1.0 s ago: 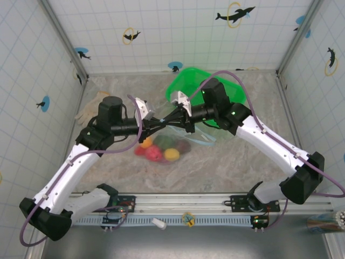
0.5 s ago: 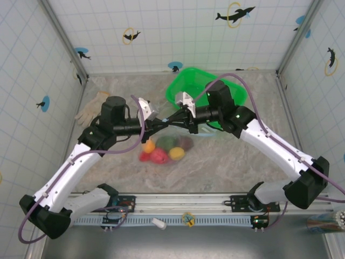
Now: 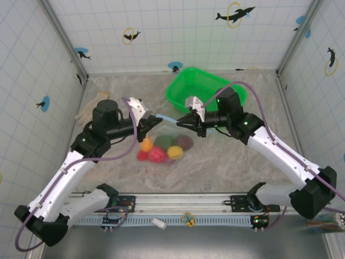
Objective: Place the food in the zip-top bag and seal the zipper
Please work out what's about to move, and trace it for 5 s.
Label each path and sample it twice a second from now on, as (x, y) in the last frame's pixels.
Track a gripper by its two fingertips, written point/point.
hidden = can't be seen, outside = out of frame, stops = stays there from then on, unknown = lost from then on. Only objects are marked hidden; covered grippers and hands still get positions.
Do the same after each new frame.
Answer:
clear zip-top bag with toy food: (170, 141) (165, 138) (168, 141) (176, 149) (173, 145) (165, 137) stops
robot's left gripper: (161, 119)/(161, 119) (147, 114)/(147, 114) (145, 119)/(145, 119) (150, 134)/(150, 134) (143, 132)/(143, 132) (128, 143)/(128, 143) (120, 139)/(134, 132) (108, 136)/(127, 131) (99, 148)/(117, 143) (100, 137)/(118, 132) (100, 136)/(118, 132)
robot's right gripper: (178, 124)/(178, 122) (193, 129)/(193, 128) (207, 129)/(208, 128) (213, 132)/(214, 131) (207, 124)/(214, 116) (214, 114)/(225, 109) (216, 121)/(237, 114) (220, 138)/(240, 130) (226, 147)/(244, 143) (236, 142)/(254, 143) (239, 134)/(257, 135)

